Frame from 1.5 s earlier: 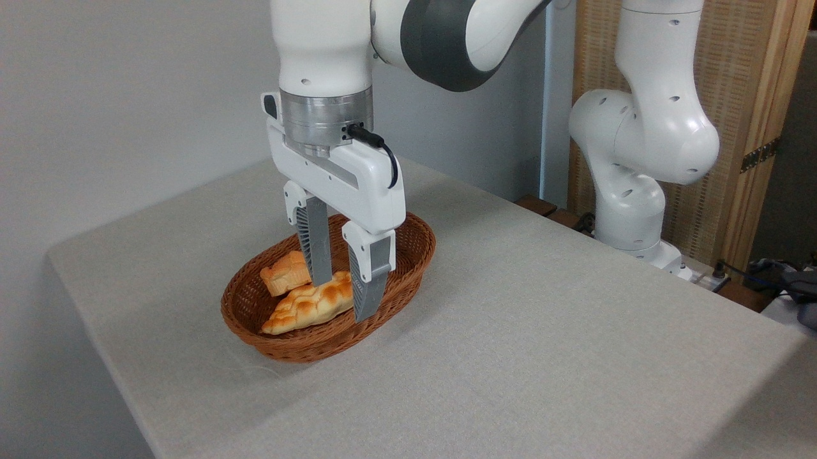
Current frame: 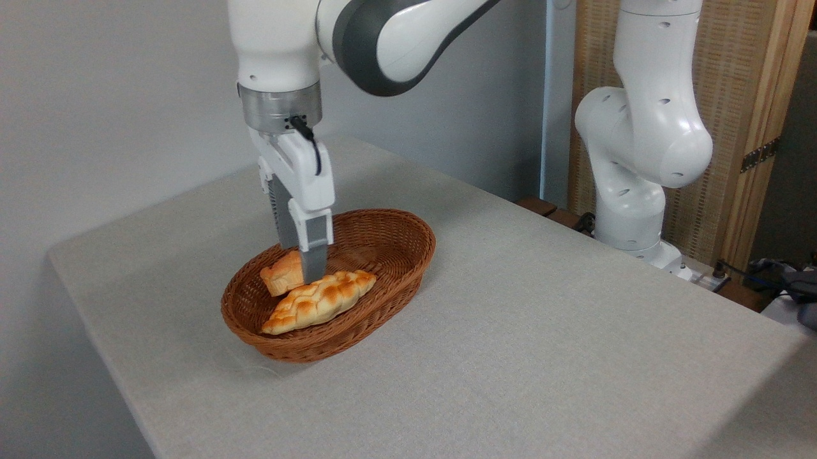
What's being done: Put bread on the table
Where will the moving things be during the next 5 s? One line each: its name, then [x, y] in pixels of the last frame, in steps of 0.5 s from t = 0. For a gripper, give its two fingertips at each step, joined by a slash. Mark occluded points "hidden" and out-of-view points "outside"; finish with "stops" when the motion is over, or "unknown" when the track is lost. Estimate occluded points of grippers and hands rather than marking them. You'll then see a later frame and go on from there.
round bread roll: [290, 273] [290, 273] [290, 273] [290, 273] [290, 273] [287, 271] [279, 268] [305, 303] [357, 345] [408, 393] [419, 403]
robot gripper: [290, 247]/[313, 283] [290, 249]/[311, 282] [291, 250]/[309, 280] [293, 253]/[309, 283] [295, 259]/[306, 279] [294, 261]/[300, 271] [286, 255]/[294, 266] [312, 280]/[327, 298] [361, 320]/[379, 340] [371, 328]/[405, 357] [354, 315]/[388, 347]

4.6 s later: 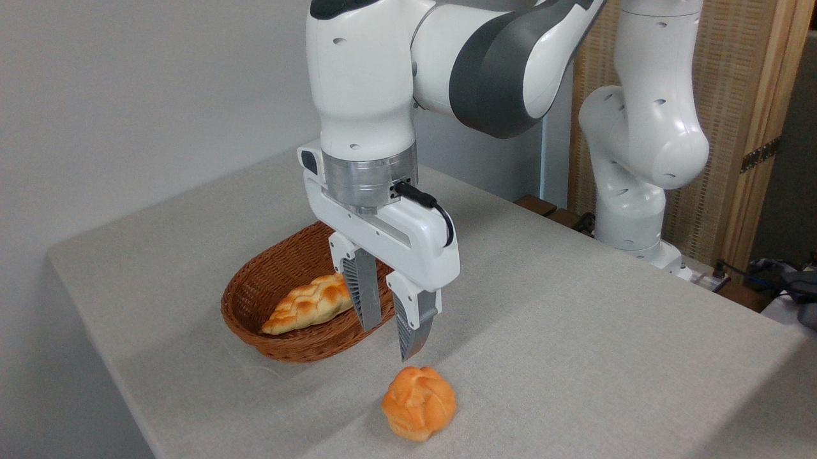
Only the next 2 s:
robot gripper: [371, 328]/[408, 360] [342, 304]/[377, 337] [286, 251]/[320, 286] [287, 245]/[325, 278] [288, 246]/[327, 279]

